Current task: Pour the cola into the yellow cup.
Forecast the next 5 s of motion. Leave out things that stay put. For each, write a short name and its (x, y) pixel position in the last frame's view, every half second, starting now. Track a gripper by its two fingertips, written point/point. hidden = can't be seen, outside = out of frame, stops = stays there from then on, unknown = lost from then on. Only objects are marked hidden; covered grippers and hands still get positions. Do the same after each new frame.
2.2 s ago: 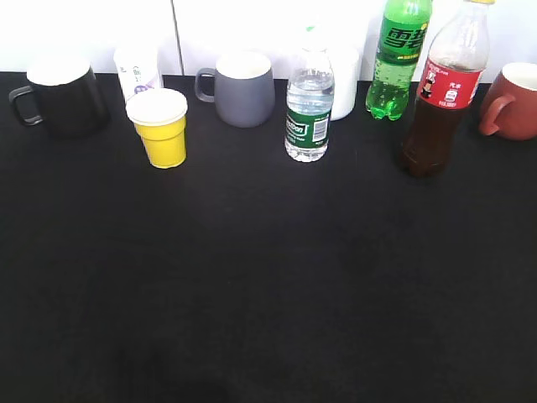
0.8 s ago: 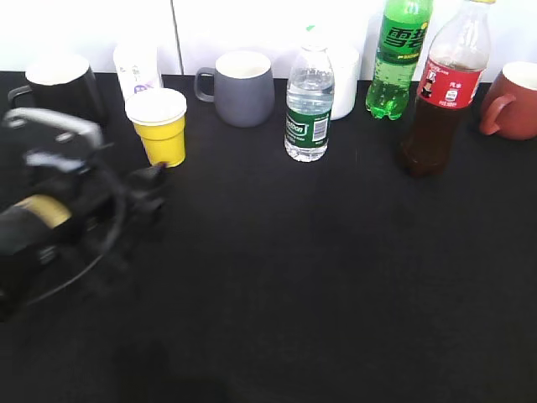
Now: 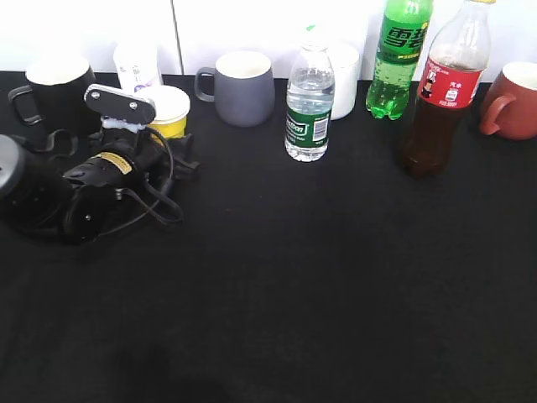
yellow paper cup: (162, 126) (188, 123) (211, 143) (218, 149) (219, 150) (219, 150) (232, 153) (329, 149) (372, 142) (368, 140) (370, 146)
cola bottle with red label: (446, 88) (446, 88) (446, 88) (446, 88) (446, 88) (446, 86) (458, 58) (479, 17) (490, 13) (491, 30) (491, 41)
robot's left gripper: (160, 137)/(188, 144) (215, 151)/(242, 171) (247, 162)/(269, 191) (247, 162)/(269, 192) (247, 163)/(269, 192) (247, 163)/(269, 193) (249, 169)/(270, 199) (351, 158)/(377, 189) (368, 154)/(398, 181) (367, 164)/(396, 195) (363, 166)/(392, 196)
robot's right gripper: outside outside outside (451, 148)/(503, 140) (426, 101)/(474, 94) (418, 89)/(453, 82) (421, 72)/(457, 53) (447, 17)/outside (449, 32)/outside (453, 64)/(466, 6) (457, 71)/(464, 15)

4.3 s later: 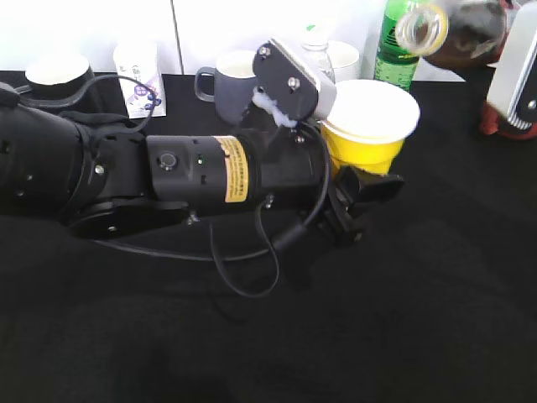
yellow paper cup: (367, 138) (369, 144) (372, 150) (373, 153) (373, 154) (367, 146) (352, 120) (189, 74) (144, 100) (161, 130) (162, 133)
cola bottle with red label: (491, 25) (491, 36) (491, 47) (491, 53) (491, 54) (485, 50) (468, 34) (464, 34) (464, 34) (464, 34) (459, 49)
robot's left gripper: (361, 158)/(390, 186) (367, 164)/(396, 194) (363, 167)/(392, 195) (365, 171)/(393, 202) (364, 172)/(392, 203) (371, 168)/(400, 199) (350, 142)/(378, 169) (195, 96)/(222, 112) (158, 114)/(181, 125) (173, 144)/(194, 155) (142, 158)/(174, 170)
robot's right gripper: (449, 52)/outside (455, 71)/(464, 14) (457, 71)/(463, 15) (458, 71)/(462, 15) (458, 71)/(462, 15) (447, 66)/(458, 7) (424, 40)/(460, 16) (422, 38)/(458, 15) (422, 37)/(458, 14) (422, 37)/(457, 14) (433, 30)/(470, 11)

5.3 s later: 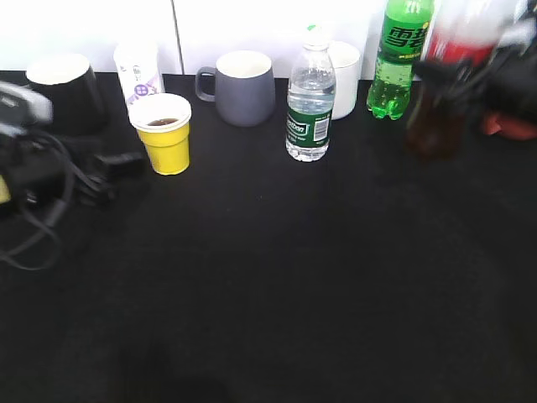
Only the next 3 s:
cola bottle with red label: (453, 67) (443, 83) (438, 90) stops
robot's left gripper: (103, 153)/(139, 165) (74, 118)/(114, 133) (53, 116)/(96, 133) outside/(39, 155) outside stops
robot's right gripper: (424, 65)/(461, 54) (415, 91)/(457, 84) (423, 118)/(469, 108) (528, 130)/outside outside stops

